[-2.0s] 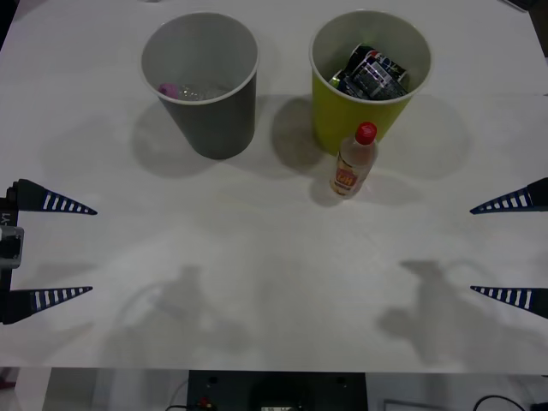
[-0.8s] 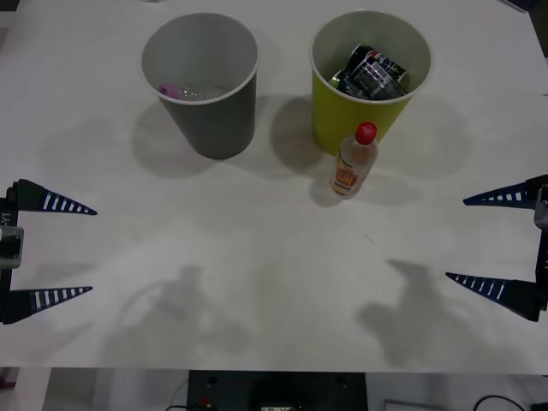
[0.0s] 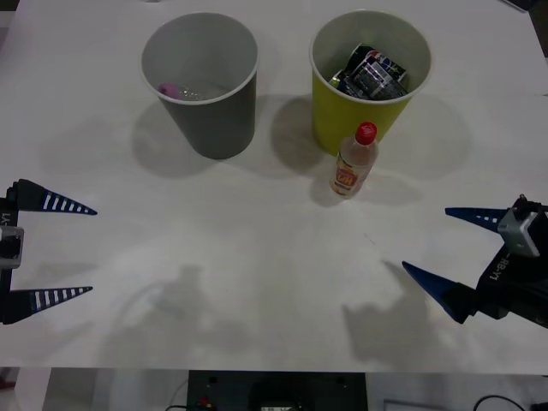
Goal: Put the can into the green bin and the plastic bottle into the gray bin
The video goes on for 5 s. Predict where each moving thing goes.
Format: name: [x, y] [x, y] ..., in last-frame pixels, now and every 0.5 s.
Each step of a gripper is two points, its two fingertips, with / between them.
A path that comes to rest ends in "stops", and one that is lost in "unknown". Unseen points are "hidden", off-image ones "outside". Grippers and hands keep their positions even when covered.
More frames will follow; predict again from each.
robot's right gripper: [409, 263]/[448, 213] [403, 248]/[451, 216] [400, 231]/[451, 212] [388, 223]/[440, 208] [367, 217]/[419, 202] [350, 209]/[400, 194] [334, 194]/[384, 180] [325, 177]/[374, 166] [320, 166]/[369, 155] [330, 162]/[356, 156] [338, 160]/[349, 157]

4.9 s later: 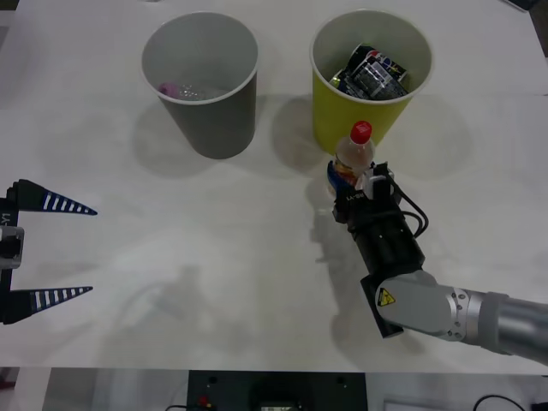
clear plastic bottle with red cap: [352, 160] [356, 169] [360, 178] [370, 182] [394, 171] [404, 133] [379, 75] [319, 22] [251, 5] [206, 13] [201, 26]
robot's right gripper: [338, 161]/[349, 158] [339, 172]/[350, 168] [341, 192]/[351, 183] [354, 192]/[362, 182] [375, 188]/[381, 177] [385, 157]/[392, 147] [365, 96]/[373, 85] [302, 33]/[311, 23] [233, 5]/outside [183, 4]/outside [174, 23]/outside

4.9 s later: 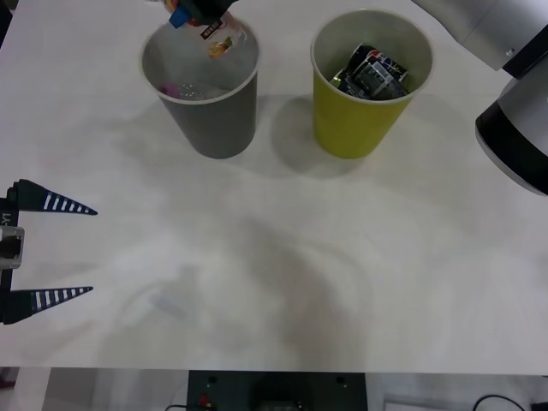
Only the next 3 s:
clear plastic bottle with red cap: [197, 15] [213, 56] stops
robot's right gripper: [176, 11]/outside [175, 35]/outside [235, 15]/outside [337, 39]/outside [410, 117]/[423, 55] [452, 197]/[454, 123] [472, 258]/[467, 182]

